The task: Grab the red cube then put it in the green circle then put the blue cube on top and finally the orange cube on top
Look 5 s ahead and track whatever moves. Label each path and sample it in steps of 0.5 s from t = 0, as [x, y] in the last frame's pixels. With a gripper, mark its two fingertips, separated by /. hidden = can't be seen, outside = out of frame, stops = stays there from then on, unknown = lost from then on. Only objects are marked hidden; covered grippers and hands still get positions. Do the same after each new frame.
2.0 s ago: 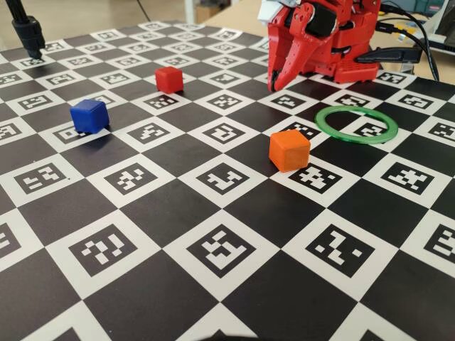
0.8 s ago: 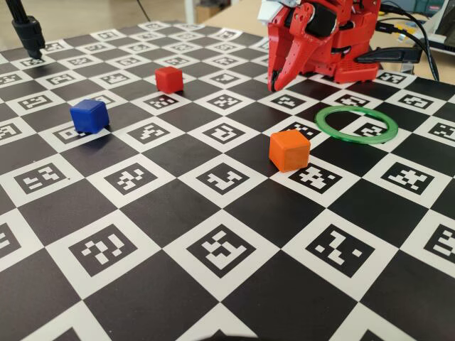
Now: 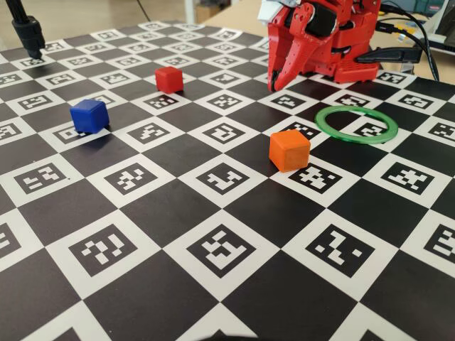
red robot gripper: [277, 90]/[272, 91] [278, 90]/[272, 92] [283, 64]/[279, 65] [288, 42]/[284, 43] outside outside [119, 0]/[168, 3] [125, 22]/[173, 23] [133, 43]/[182, 42] [146, 72]/[190, 67] [143, 88]/[186, 81]

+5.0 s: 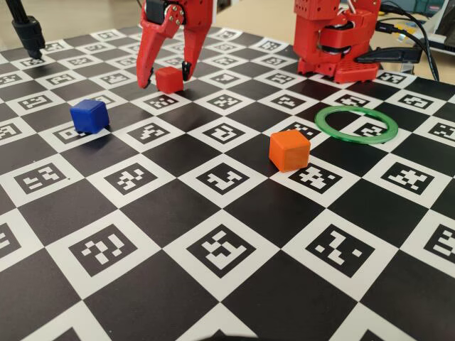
red cube: [169, 80] [169, 80] [169, 80] [173, 79] [180, 76] [186, 54] [190, 25] hidden hidden hidden [355, 9]
red robot gripper: [143, 88]/[186, 81] [141, 87]/[186, 81] [139, 87]/[186, 82] [155, 87]/[186, 81] [165, 84]/[191, 78] [171, 62]/[197, 56] [175, 33]/[203, 28] outside outside outside [346, 19]/[363, 9]

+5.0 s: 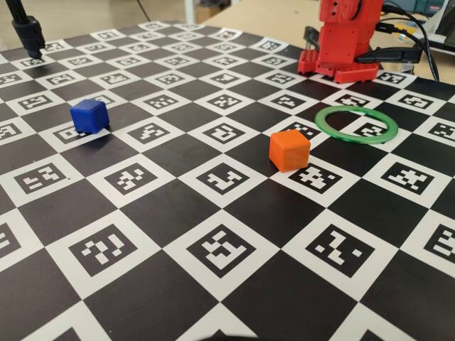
red cube: [355, 9] [358, 38] [366, 60] [372, 86] [364, 97] [356, 106] [354, 111] [355, 112] stops
red robot gripper: [346, 19]/[363, 9] [348, 50]/[367, 37] [358, 71]/[373, 58] [364, 97]/[379, 83] [355, 108]/[371, 93] [347, 118]/[364, 102] [345, 124]/[362, 107] [346, 124]/[363, 107] [350, 124]/[367, 107] stops

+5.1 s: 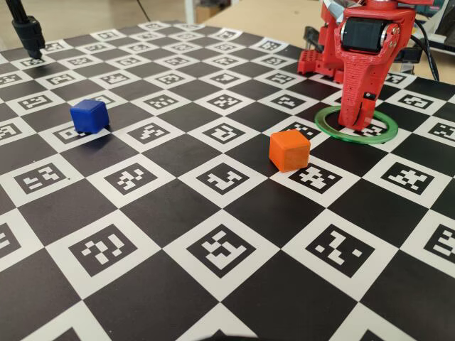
red robot gripper: [348, 127]/[365, 110] [336, 126]/[362, 106] [328, 124]/[361, 103] [328, 111]/[359, 91] [319, 77]/[351, 64] [275, 39]/[313, 28] [212, 25]/[259, 15] [146, 7]/[200, 2] [80, 0]/[146, 11] [68, 44]/[139, 45] [56, 88]/[131, 80]

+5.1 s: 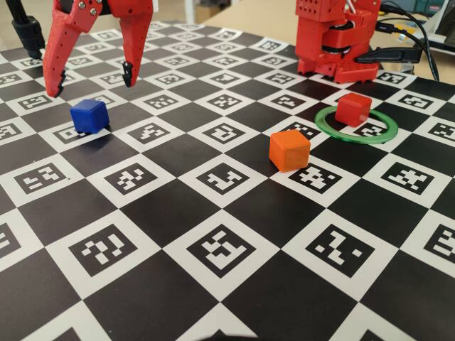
blue cube: [90, 117] [90, 117] [90, 117] [90, 117] [90, 117] [90, 117] [90, 117] [90, 117] [96, 116] [109, 89] [139, 29]
red robot gripper: [53, 97]/[129, 87] [44, 110]/[120, 101] [37, 119]/[113, 111] [38, 123]/[112, 113] [39, 126]/[108, 112] [41, 128]/[104, 111] [45, 131]/[101, 111] [54, 133]/[102, 112] [77, 131]/[107, 112] [97, 102]/[120, 87] [125, 39]/[151, 29]

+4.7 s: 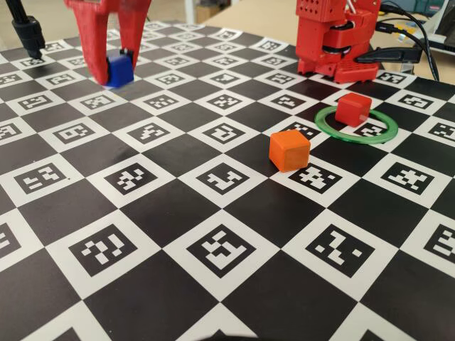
blue cube: [115, 71] [154, 1] hidden hidden [294, 0] [341, 2] [366, 16] [363, 46] [359, 54] [359, 58] [378, 60]
red robot gripper: [102, 85]/[127, 70] [139, 9]/[168, 2] outside outside outside [350, 10]/[370, 0] [355, 27]/[375, 14] [352, 59]/[372, 43] [350, 68]/[368, 51] [351, 70]/[367, 55] [373, 71]/[384, 57]

